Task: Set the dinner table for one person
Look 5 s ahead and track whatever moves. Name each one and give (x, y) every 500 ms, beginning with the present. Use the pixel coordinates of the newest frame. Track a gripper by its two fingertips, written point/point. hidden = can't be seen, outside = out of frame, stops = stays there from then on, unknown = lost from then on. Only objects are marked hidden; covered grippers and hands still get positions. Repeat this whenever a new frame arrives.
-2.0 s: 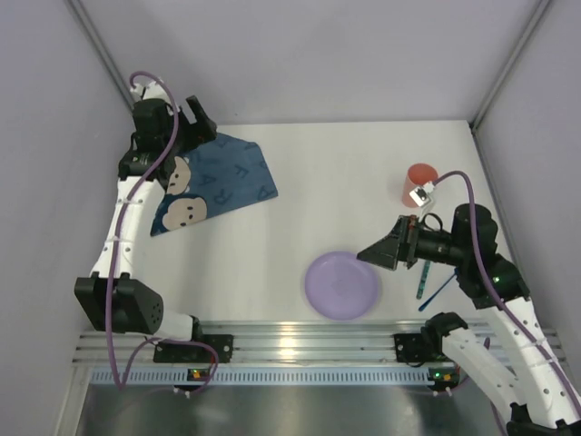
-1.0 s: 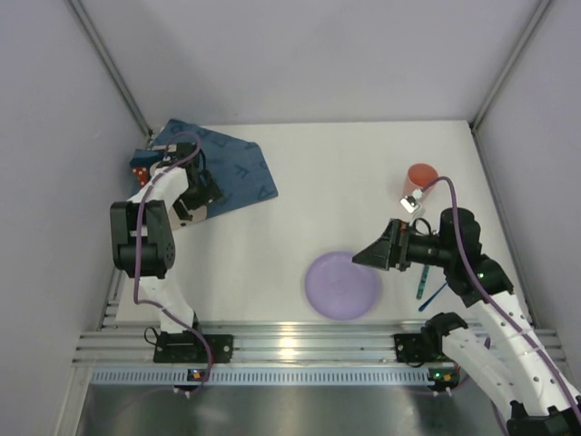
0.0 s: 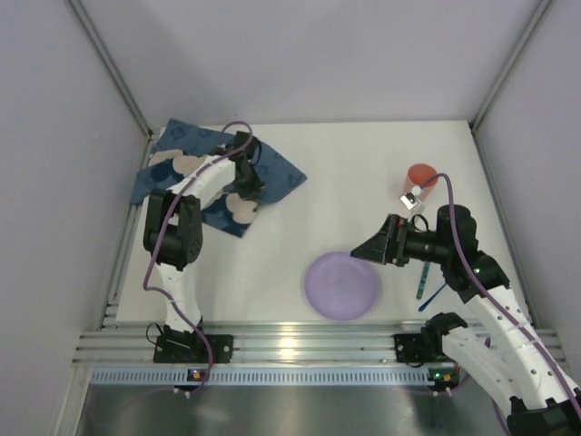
blue cartoon placemat: (213, 177) (248, 191) (248, 191) (248, 191) (257, 194) (285, 203) (302, 208) stops
purple plate: (341, 285) (341, 285) (341, 285) (341, 285) (341, 285) (341, 285) (342, 286) (343, 288) (357, 286) (324, 221) (308, 198)
salmon pink cup: (418, 184) (418, 184) (418, 184) (418, 184) (418, 184) (418, 184) (426, 188) hidden (433, 192) stops
robot's left gripper: (258, 199)/(258, 199) (299, 156)/(325, 141) (219, 206)/(246, 190) (211, 220)/(240, 205) (217, 225)/(245, 212) (219, 228)/(247, 214) (223, 235)/(251, 222) (273, 268)/(302, 268) (325, 279)/(325, 279) (298, 224)/(298, 224) (275, 203)/(281, 202)
robot's right gripper: (352, 251)/(365, 253) (351, 253)/(366, 255) (326, 207)/(345, 216) (324, 204)/(348, 211) (319, 207)/(329, 210) (359, 219)/(359, 219) (389, 228)/(395, 229) (381, 214)/(413, 220) (388, 216)/(421, 223) (395, 223)/(429, 229) (409, 202)/(444, 209)

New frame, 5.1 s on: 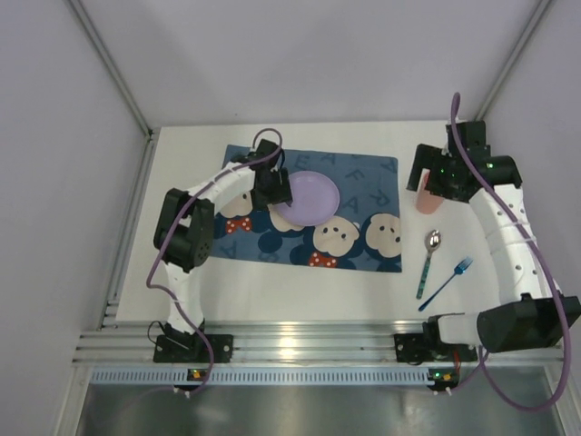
salmon pink cup: (433, 192) (433, 192) (434, 189) (409, 173) (387, 170) (384, 175) stops
green-handled spoon: (428, 262) (428, 262) (428, 262) (428, 262) (428, 262) (428, 262) (428, 262) (428, 262) (426, 261) (421, 250) (403, 233)
robot's left gripper: (268, 210)/(288, 205) (242, 234)/(266, 229) (234, 246)/(258, 239) (233, 251)/(257, 243) (232, 258)/(255, 248) (228, 264)/(251, 254) (255, 251)/(279, 247) (309, 248)/(331, 249) (295, 254)/(318, 255) (287, 245)/(310, 246) (310, 231)/(335, 233)
robot's right gripper: (412, 187)/(447, 195) (415, 177)/(446, 187) (417, 182)/(420, 183) (398, 168)/(399, 168) (376, 168)/(377, 168) (357, 171)/(379, 172) (403, 171)/(437, 178) (422, 255)/(449, 267) (420, 261)/(429, 265) (422, 262)/(423, 262) (401, 227)/(402, 228)

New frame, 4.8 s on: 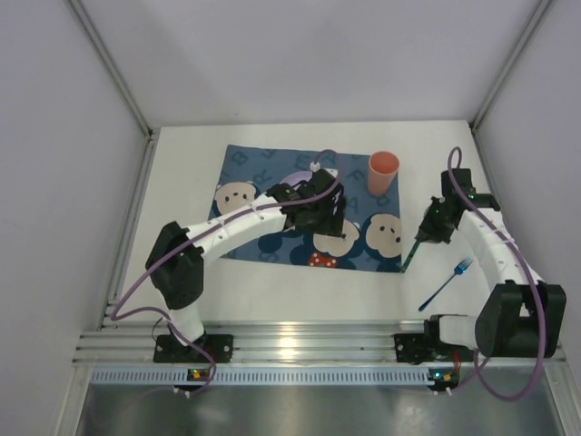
salmon pink cup: (382, 173) (382, 173) (380, 173) (369, 177) (370, 195) (379, 216) (390, 229) (390, 231) (387, 228) (382, 210) (387, 176)
green-handled spoon: (420, 236) (370, 227) (357, 219) stops
robot's left gripper: (314, 229)/(338, 232) (279, 245)/(305, 244) (251, 257)/(278, 252) (258, 251)/(285, 248) (278, 238)/(303, 238) (271, 234)/(296, 233) (260, 245)/(285, 242) (261, 247)/(285, 243) (249, 259)/(272, 253) (246, 261)/(270, 255) (254, 254)/(278, 250)
robot's right gripper: (419, 238)/(420, 239) (370, 227)/(371, 227) (357, 218)/(357, 218) (351, 218)/(358, 218) (356, 192)/(366, 193) (354, 197)/(371, 196) (369, 200)/(395, 195) (378, 244)/(405, 235) (382, 236)/(405, 225) (398, 215)/(399, 215) (410, 174)/(411, 174)

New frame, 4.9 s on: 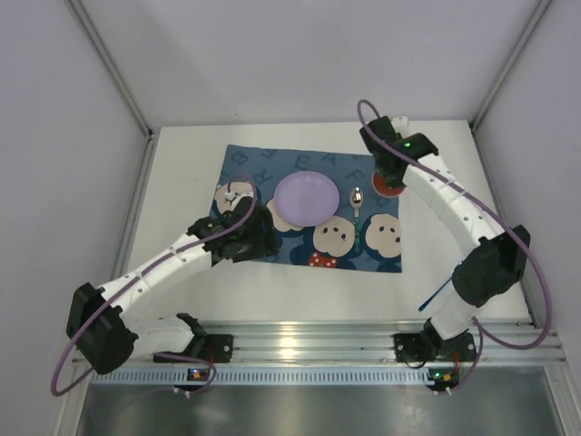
salmon pink cup: (389, 179) (380, 161) (374, 155) (376, 164) stops
blue fork: (447, 282) (447, 282) (447, 282) (447, 282) (447, 282) (447, 282) (447, 282) (447, 282) (447, 282) (443, 279) (441, 239)
robot's left gripper: (253, 255)/(277, 250) (264, 241)/(288, 238) (264, 240)/(288, 237) (258, 244)/(282, 241) (255, 243)/(279, 239) (254, 242)/(279, 239) (256, 246)/(279, 243) (265, 249)/(289, 247) (261, 258)/(285, 254) (254, 262)/(278, 257) (267, 234)/(291, 234)
robot's right gripper: (409, 182)/(410, 182) (396, 166)/(397, 166) (383, 167)/(384, 167) (388, 176)/(389, 176) (380, 171)/(394, 176) (377, 159)/(395, 165) (450, 219)/(475, 235) (449, 260)/(468, 281) (446, 273)/(453, 281) (449, 277)/(449, 277) (446, 233)/(446, 233)

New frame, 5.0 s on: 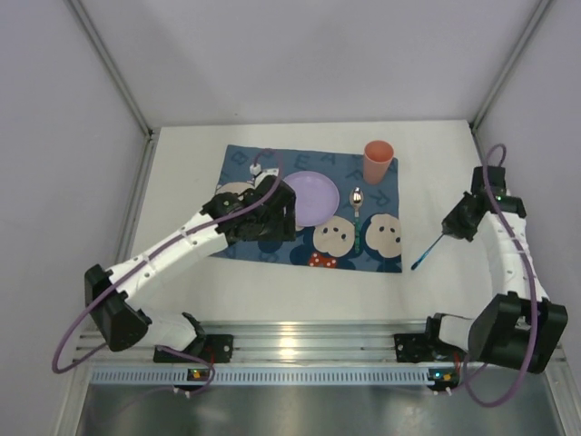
blue fork: (441, 236) (433, 227) (430, 225) (427, 226) (321, 192) (263, 184) (252, 204) (251, 211) stops
robot's left gripper: (267, 234)/(291, 234) (363, 230)/(384, 237) (403, 250)/(418, 258) (413, 259)/(413, 259) (333, 235)/(333, 235) (266, 206)/(266, 206) (256, 221)/(256, 221) (246, 237)/(252, 232) (231, 235)/(242, 228) (210, 204)/(222, 199) (178, 236)/(194, 232)
robot's right gripper: (446, 233)/(446, 233) (438, 218)/(438, 218) (435, 220)/(435, 220) (433, 218)/(434, 219) (429, 187)/(459, 209) (423, 197)/(452, 219) (422, 200)/(452, 222) (419, 202)/(449, 223) (418, 203)/(448, 223) (418, 205)/(450, 223) (422, 206)/(454, 220)

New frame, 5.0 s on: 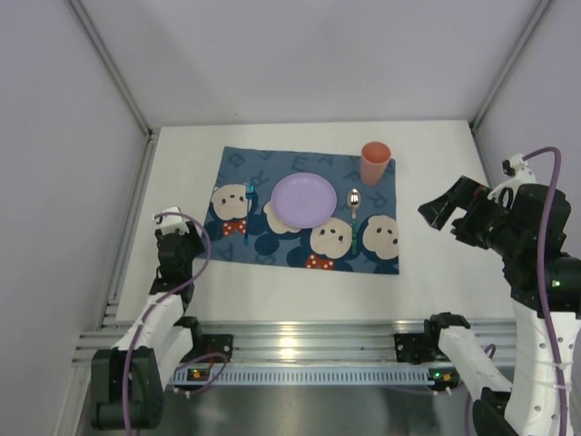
robot's left gripper: (178, 236)/(194, 232) (180, 231)/(196, 227) (180, 214)/(196, 211) (177, 215)/(194, 211) (174, 214)/(190, 210) (175, 212)/(190, 208) (175, 213)/(190, 208) (177, 214)/(190, 209) (177, 215)/(191, 210) (178, 217)/(192, 213) (181, 221)/(194, 217)
robot's right gripper: (422, 206)/(453, 220) (418, 209)/(450, 220) (419, 209)/(451, 220) (419, 210)/(451, 221) (418, 211)/(450, 222) (417, 214)/(449, 225) (417, 214)/(448, 225) (414, 217)/(446, 226) (414, 220)/(446, 228) stops

